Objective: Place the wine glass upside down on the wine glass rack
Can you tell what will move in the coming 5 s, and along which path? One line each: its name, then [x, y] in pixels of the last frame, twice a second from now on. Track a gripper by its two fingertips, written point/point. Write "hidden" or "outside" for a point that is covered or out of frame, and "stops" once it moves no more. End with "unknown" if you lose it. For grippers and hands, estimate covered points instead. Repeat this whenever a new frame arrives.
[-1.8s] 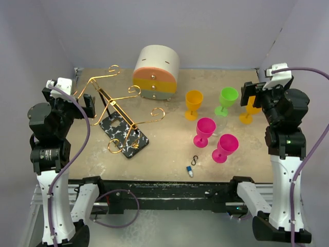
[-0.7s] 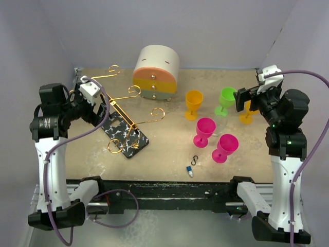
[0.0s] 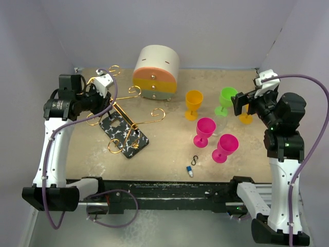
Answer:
gold wine glass rack with marble base: [121, 117] [125, 113] [124, 109] [123, 107] [126, 106] stops
robot's left gripper: [110, 105]/[113, 108] [114, 100]/[114, 100] [114, 97]/[114, 97] [111, 95]/[111, 95] [119, 92]/[119, 92] [126, 101]/[130, 99] [115, 99]/[129, 97] [104, 88]/[122, 98] [96, 86]/[115, 98] [93, 84]/[112, 95] [92, 82]/[112, 93]
robot's right gripper: [232, 96]/[255, 87] [232, 96]/[255, 87] [232, 96]/[255, 87] [232, 96]/[254, 87] [228, 95]/[249, 86] [227, 97]/[246, 88] [223, 107]/[240, 94] [209, 113]/[222, 100] [198, 94]/[208, 87] [197, 96]/[202, 93] [198, 96]/[198, 96]

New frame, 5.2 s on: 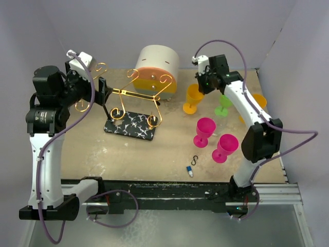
orange wine glass: [193, 98] [217, 48] [204, 51] [191, 55] [186, 58] [185, 61] [175, 62] [120, 41] [75, 33] [76, 50] [77, 66]
robot's left gripper: [93, 78]/[112, 88] [110, 63]/[126, 72] [143, 55]/[154, 61] [158, 57]/[165, 60] [160, 60]/[164, 61] [162, 61]/[164, 62] [157, 60]/[157, 60] [97, 47]/[97, 47] [42, 34]/[42, 34] [47, 41]/[47, 41] [68, 52]/[68, 52]
robot's right gripper: [200, 90]/[200, 90] [231, 41]/[231, 41] [207, 40]/[208, 40] [200, 45]/[200, 45] [198, 50]/[198, 50] [197, 51]/[197, 51] [192, 59]/[203, 47] [205, 63]/[225, 45] [210, 77]/[228, 65] [213, 85]/[230, 75] [213, 88]/[229, 79]

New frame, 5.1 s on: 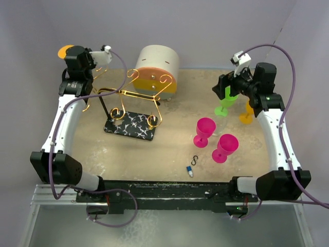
orange wine glass: [78, 68] [89, 75] [96, 76] [98, 76] [100, 77] [104, 75] [105, 71] [103, 74] [103, 78] stops
robot's left gripper: [71, 54]/[71, 54] [85, 62]/[85, 62] [93, 63]/[93, 63] [96, 63]/[96, 63] [100, 64]/[100, 64] [104, 62]/[104, 62] [105, 58]/[105, 58] [101, 61]/[101, 61] [100, 65]/[100, 65] [98, 69]/[99, 70] [96, 69]/[97, 74]

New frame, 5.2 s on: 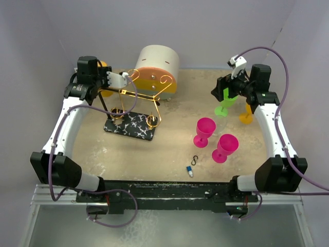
pink wine glass: [204, 132] [204, 132] [204, 132] [204, 132] [204, 132] [203, 132] [202, 130] [200, 104] [201, 77] [187, 58] [174, 54]
robot's left gripper: [95, 69]/[96, 75] [90, 67]/[92, 77] [76, 57]/[90, 74] [74, 68]/[97, 80] [75, 77]/[98, 88] [74, 79]/[97, 89] [70, 80]/[94, 88] [77, 85]/[100, 93] [92, 90]/[112, 101] [114, 73]/[128, 79] [129, 61]/[140, 64]
robot's right gripper: [212, 92]/[227, 83] [212, 92]/[227, 84] [214, 91]/[230, 82] [203, 110]/[215, 97] [208, 120]/[216, 112] [209, 122]/[212, 118] [208, 121]/[208, 121] [208, 91]/[208, 91] [215, 69]/[215, 69] [202, 49]/[202, 48] [190, 46]/[190, 46]

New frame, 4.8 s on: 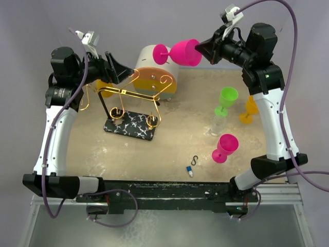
pink wine glass: [179, 53] [168, 56] [163, 60] [162, 62] [154, 63] [117, 56] [62, 55] [29, 70] [36, 86] [71, 99] [84, 104]
robot's left gripper: [122, 67]/[133, 70] [131, 60]/[141, 63] [136, 63]/[142, 63] [141, 65]/[141, 65] [134, 62]/[134, 62] [96, 56]/[96, 56] [36, 52]/[36, 52] [6, 66]/[6, 66] [23, 79]/[23, 79] [61, 86]/[61, 86] [76, 91]/[76, 91]
robot's right gripper: [196, 46]/[196, 46] [185, 47]/[185, 47] [178, 50]/[178, 50] [178, 52]/[178, 52] [179, 59]/[189, 48] [202, 59]/[224, 45] [217, 65]/[240, 54] [223, 78]/[244, 70] [226, 79]/[247, 71] [221, 81]/[241, 73] [220, 83]/[240, 74]

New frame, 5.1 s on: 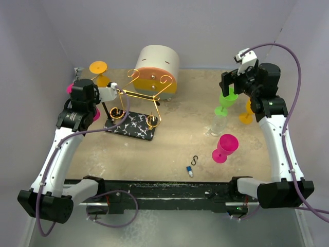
pink wine glass: [85, 104] [90, 107] [93, 111] [90, 115] [89, 116] [87, 117] [87, 116] [86, 116] [87, 115] [87, 114] [87, 112]
robot's left gripper: [76, 90]/[76, 90] [83, 91]/[83, 91] [83, 96]/[83, 96] [81, 100]/[81, 100] [78, 102]/[78, 102] [77, 103]/[77, 103] [76, 103]/[76, 104] [77, 104]/[77, 105] [75, 102]/[77, 106] [72, 102]/[75, 107] [71, 102]/[74, 110]

